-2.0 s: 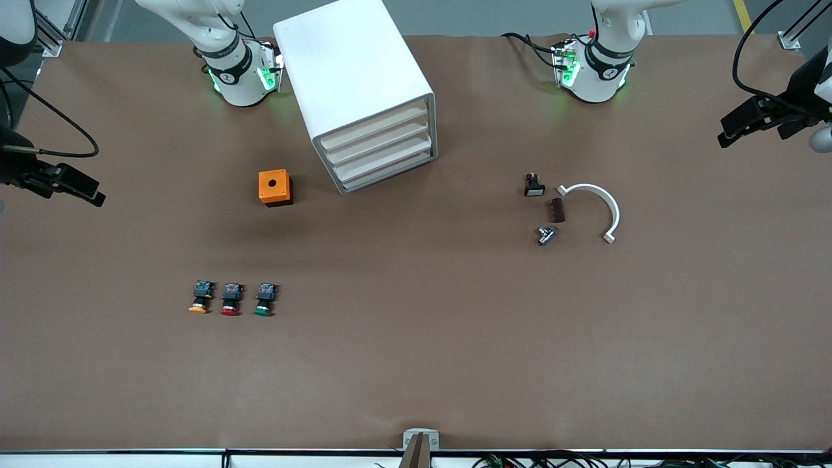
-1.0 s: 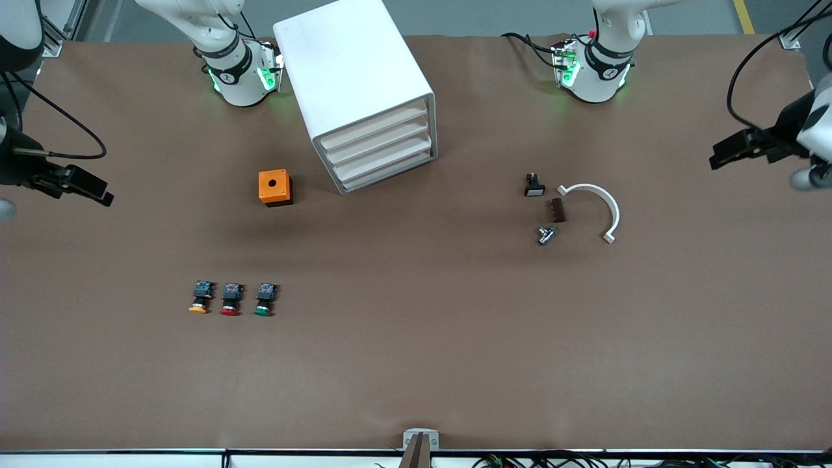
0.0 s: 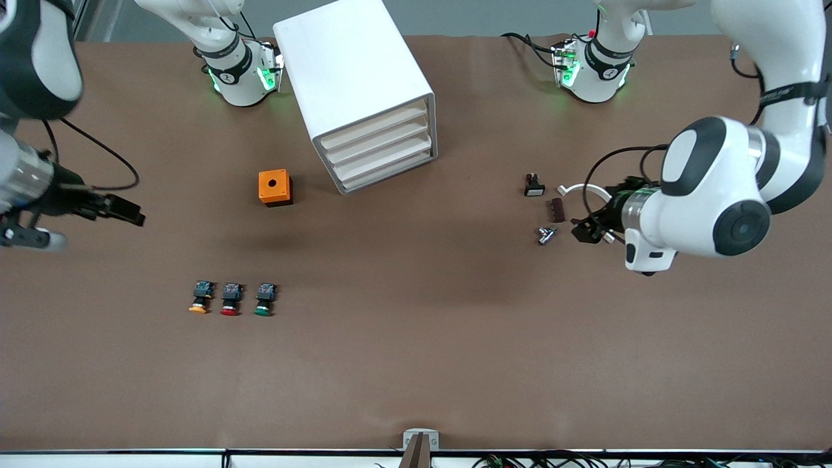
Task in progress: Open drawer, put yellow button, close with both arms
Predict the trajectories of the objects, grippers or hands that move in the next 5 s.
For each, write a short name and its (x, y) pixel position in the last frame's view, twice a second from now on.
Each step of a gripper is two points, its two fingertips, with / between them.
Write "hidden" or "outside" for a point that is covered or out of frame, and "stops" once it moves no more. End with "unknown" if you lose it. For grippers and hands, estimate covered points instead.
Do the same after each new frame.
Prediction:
yellow push button: (202, 296) (202, 296) (202, 296) (202, 296) (202, 296) (202, 296) (202, 296) (199, 297) (196, 292) (198, 274) (239, 238)
white drawer: (363, 99) (363, 99) (363, 99) (363, 99) (363, 99) (363, 99) (363, 99) (379, 130) (391, 155) stops
robot's left gripper: (575, 220)/(605, 189) (531, 216)/(546, 178) (486, 201)/(492, 164) (441, 172)/(437, 145) (412, 149)/(407, 128) (395, 135)/(391, 116) (388, 122)/(386, 117) (410, 161)/(409, 157) (425, 188)/(424, 183) (436, 209)/(432, 186) (490, 251)/(487, 213)
robot's right gripper: (98, 216)/(141, 221) (134, 253)/(173, 257) (160, 271)/(195, 277) (180, 276)/(212, 282) (187, 280)/(218, 286) (183, 281)/(212, 286) (190, 283)/(214, 287) (193, 288)/(207, 290) (193, 278)/(207, 283) (198, 258)/(212, 265) (246, 219)/(257, 232)

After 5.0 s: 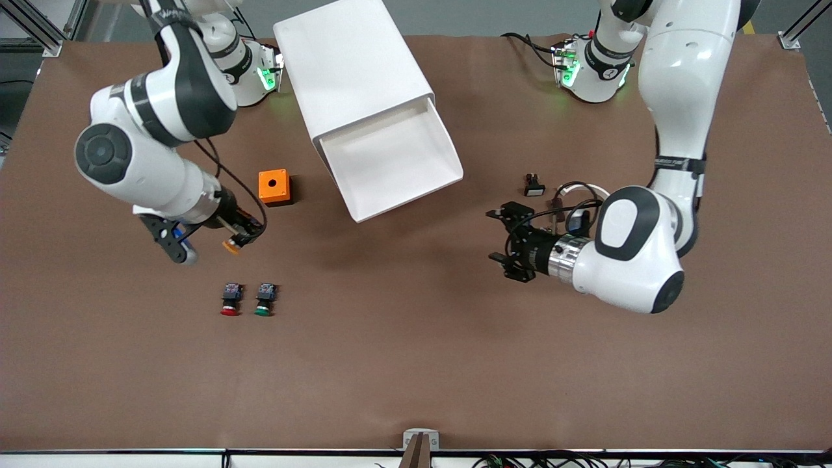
yellow push button: (239, 238) (303, 208) (356, 192) (385, 191) (394, 191) (395, 190) (395, 190) (395, 190) (376, 157) (364, 129) (363, 127)
white drawer: (391, 157) (391, 157) (391, 157) (391, 157) (391, 157) (391, 157) (391, 157) (391, 157) (375, 125) (364, 101) (363, 99)
robot's left gripper: (490, 251)/(488, 213) (545, 261)/(552, 220) (564, 274)/(584, 237) (555, 276)/(589, 252) (529, 270)/(568, 255) (488, 262)/(527, 254) (442, 248)/(479, 240) (403, 218)/(439, 207) (375, 177)/(409, 163) (360, 148)/(394, 136) (367, 153)/(401, 140)
robot's right gripper: (246, 219)/(258, 232) (314, 189)/(323, 204) (368, 174)/(373, 189) (396, 177)/(400, 192) (400, 175)/(406, 199) (342, 185)/(359, 220) (242, 206)/(272, 235) (147, 218)/(181, 239) (73, 201)/(117, 209) (53, 177)/(103, 184) (53, 174)/(102, 182)

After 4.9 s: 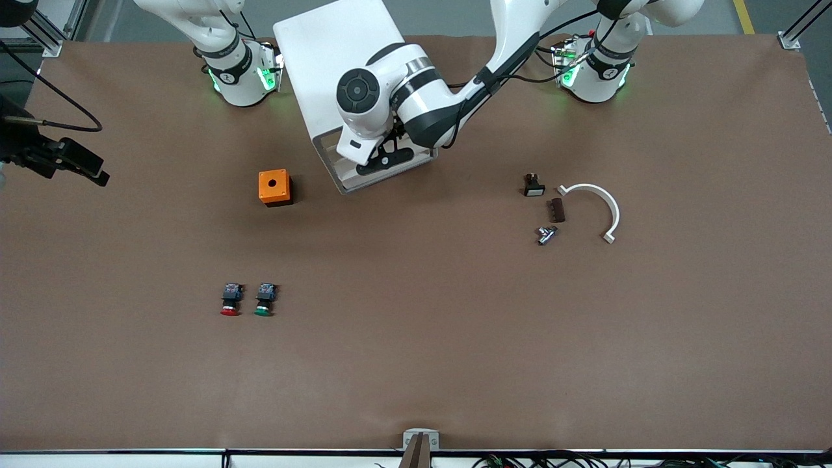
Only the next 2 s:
robot's left gripper: (362, 145)/(396, 133) (421, 217)/(456, 199) (553, 262)/(588, 237) (675, 234)/(719, 213) (719, 169)/(773, 157)

